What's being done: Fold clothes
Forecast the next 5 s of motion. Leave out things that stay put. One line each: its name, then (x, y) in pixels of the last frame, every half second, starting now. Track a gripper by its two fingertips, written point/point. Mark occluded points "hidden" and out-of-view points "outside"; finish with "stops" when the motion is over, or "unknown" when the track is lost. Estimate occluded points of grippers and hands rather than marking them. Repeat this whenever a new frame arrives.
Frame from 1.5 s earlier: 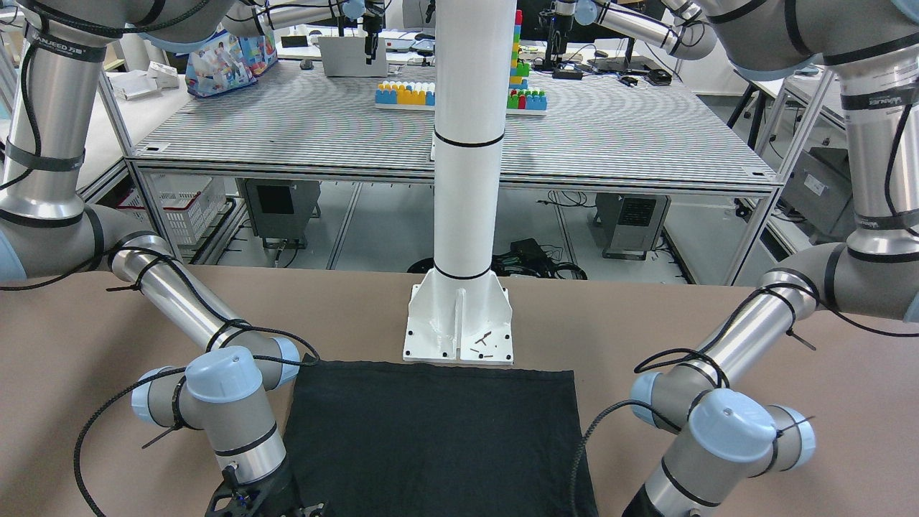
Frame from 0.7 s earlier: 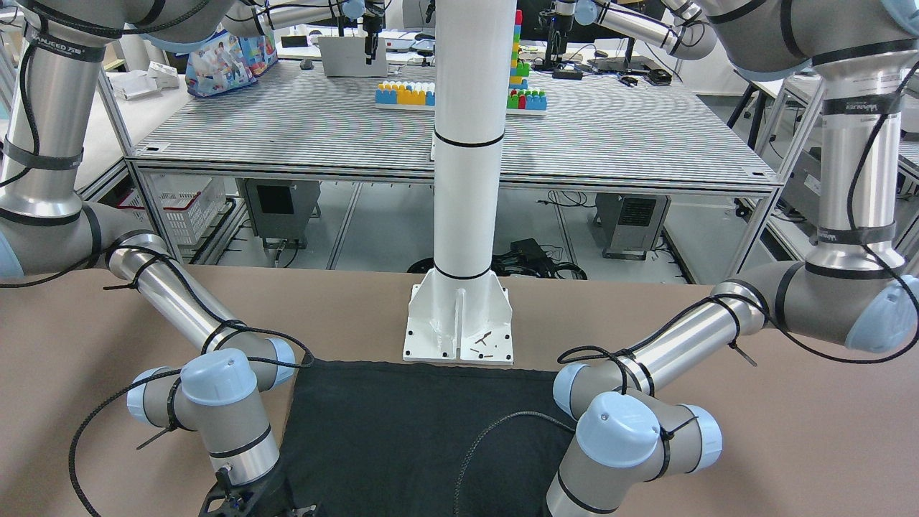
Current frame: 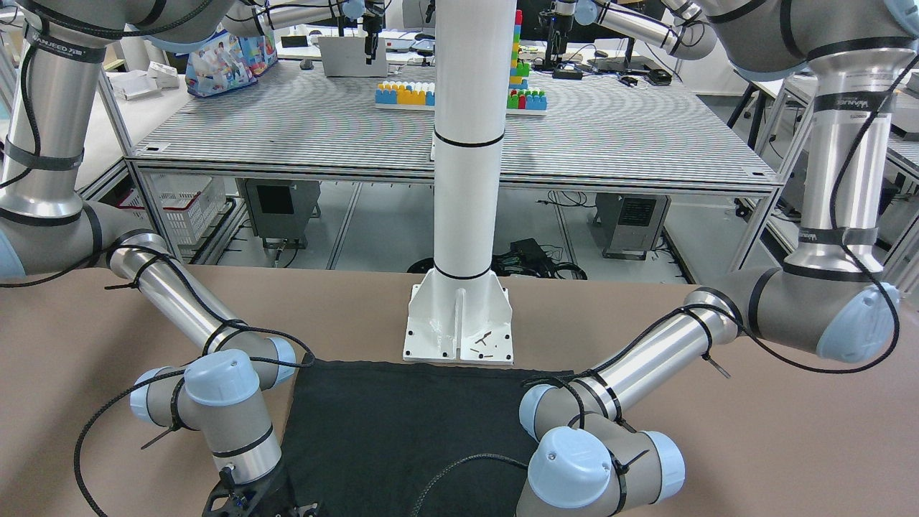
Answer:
right gripper: outside outside outside outside outside outside (536, 432)/(583, 451) (537, 434)/(584, 453) (538, 436)/(585, 455) (541, 422)/(585, 437) (545, 400)/(583, 409)

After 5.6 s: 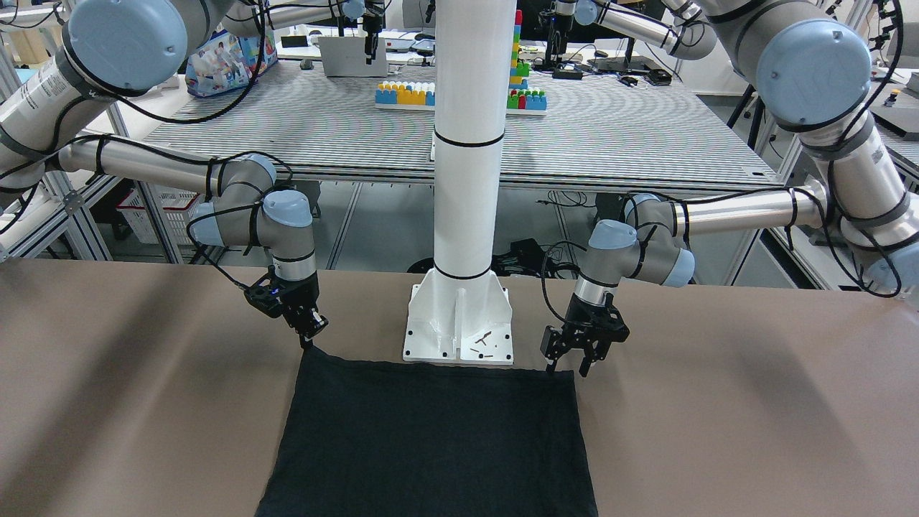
black T-shirt: (432, 442) (432, 442) (432, 442) (432, 442) (432, 442) (432, 441) (431, 454) (430, 470) (422, 489) (400, 499) (372, 504)
left gripper: (304, 348)/(309, 348) (308, 346)/(312, 346) (311, 345)/(315, 345) (311, 345)/(316, 345) (310, 344)/(314, 344) (308, 343)/(312, 343) (290, 375)/(294, 375) (266, 418)/(272, 416) (223, 458)/(230, 455) outside outside
right gripper: (550, 373)/(582, 376) (556, 373)/(577, 377) (560, 372)/(573, 377) (561, 372)/(568, 375) (559, 362)/(566, 365) (558, 353)/(563, 354) (562, 385)/(568, 387) (568, 430)/(575, 433) (604, 483)/(612, 486) outside outside

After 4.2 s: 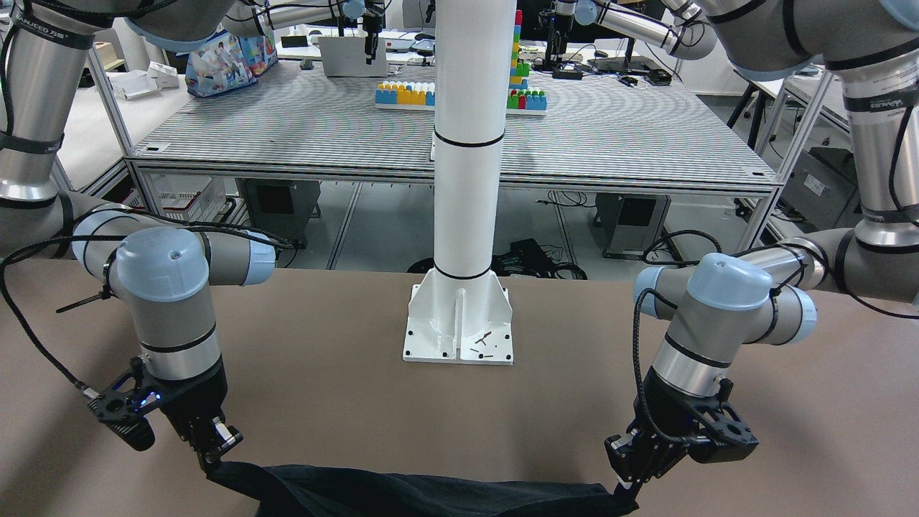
black T-shirt: (419, 495) (391, 501) (363, 506) (336, 510) (311, 512) (292, 514) hidden hidden hidden hidden hidden

